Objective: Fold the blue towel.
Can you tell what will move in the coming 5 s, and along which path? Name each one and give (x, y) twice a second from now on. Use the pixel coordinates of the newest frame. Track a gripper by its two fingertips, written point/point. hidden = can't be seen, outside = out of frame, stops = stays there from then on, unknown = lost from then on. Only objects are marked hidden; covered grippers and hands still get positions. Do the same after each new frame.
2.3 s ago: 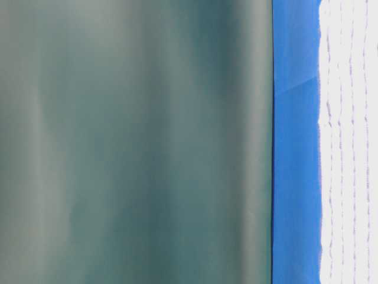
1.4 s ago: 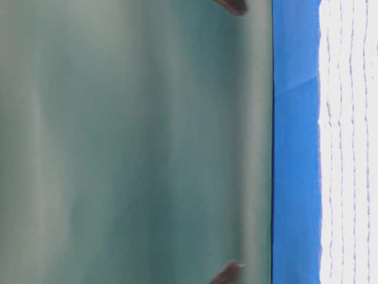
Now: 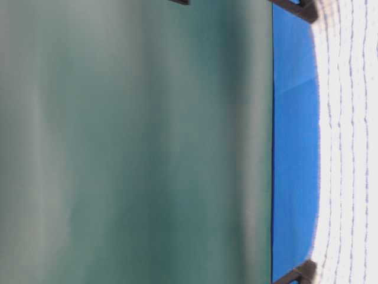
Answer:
white towel with blue stripes: (348, 142) (345, 144) (341, 147) (346, 150) (367, 147) (376, 145) (376, 145) (376, 145) (376, 146) (376, 148) (360, 158)
left gripper: (315, 264)/(311, 261) outside outside outside outside outside outside outside (347, 282)/(343, 280) outside outside

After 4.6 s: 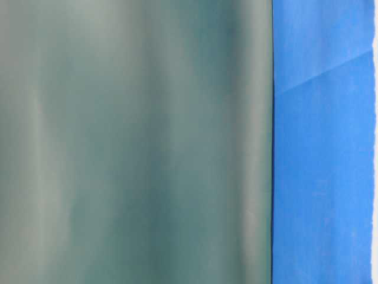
white towel with blue stripes: (376, 148) (357, 160) (344, 145) (329, 100) (313, 55) (315, 55) (328, 88) (337, 113) (339, 123) (341, 130) (341, 131)
left gripper: outside outside (312, 278)/(305, 273) (291, 163)/(284, 160) (269, 48)/(262, 47) (285, 24)/(278, 23) (330, 65)/(322, 61) (359, 97)/(352, 86) (365, 116)/(360, 88) (328, 170)/(313, 146) (249, 209)/(230, 199)
right gripper: outside outside (294, 2)/(289, 6) (259, 37)/(255, 41) (223, 72)/(220, 76) (220, 101)/(217, 104) (241, 125)/(237, 129) (259, 142)/(254, 146) (271, 148)/(266, 153) (260, 145)/(255, 150) (233, 109)/(229, 114)

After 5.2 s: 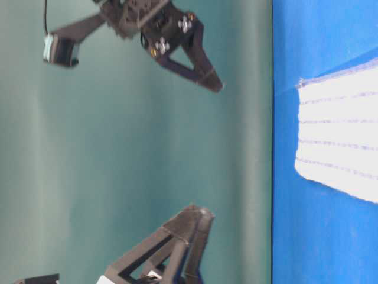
white towel with blue stripes: (341, 131) (341, 131) (341, 131) (341, 131) (341, 131) (338, 131) (334, 131) (336, 130) (346, 127) (356, 124) (361, 125)
left gripper: (211, 214)/(196, 206) (225, 195)/(213, 190) (238, 177)/(230, 173) (264, 167)/(258, 163) (300, 163)/(295, 159) (299, 163)/(295, 160) (289, 165)/(285, 162) (294, 168)/(289, 164) (325, 174)/(318, 169) (355, 179)/(346, 173) (375, 186)/(369, 180)
right gripper: (222, 86)/(217, 91) (239, 87)/(235, 91) (257, 88)/(252, 92) (278, 89)/(274, 93) (301, 89)/(297, 94) (300, 91)/(296, 97) (293, 94)/(289, 99) (297, 91)/(292, 97) (320, 79)/(314, 86) (344, 67)/(336, 76) (364, 57)/(358, 68)

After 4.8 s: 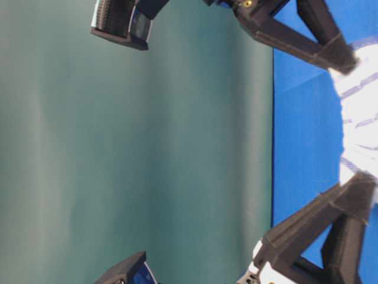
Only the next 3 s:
white towel with blue stripes: (360, 121) (363, 130) stops
left gripper: (374, 179)/(364, 173) (377, 198)/(376, 192) (377, 210)/(377, 184) (315, 253)/(292, 219) outside outside outside
right gripper: (356, 63)/(347, 73) (377, 47)/(376, 59) (377, 36)/(377, 59) (324, 34)/(300, 62) (212, 1)/(202, 6) outside outside

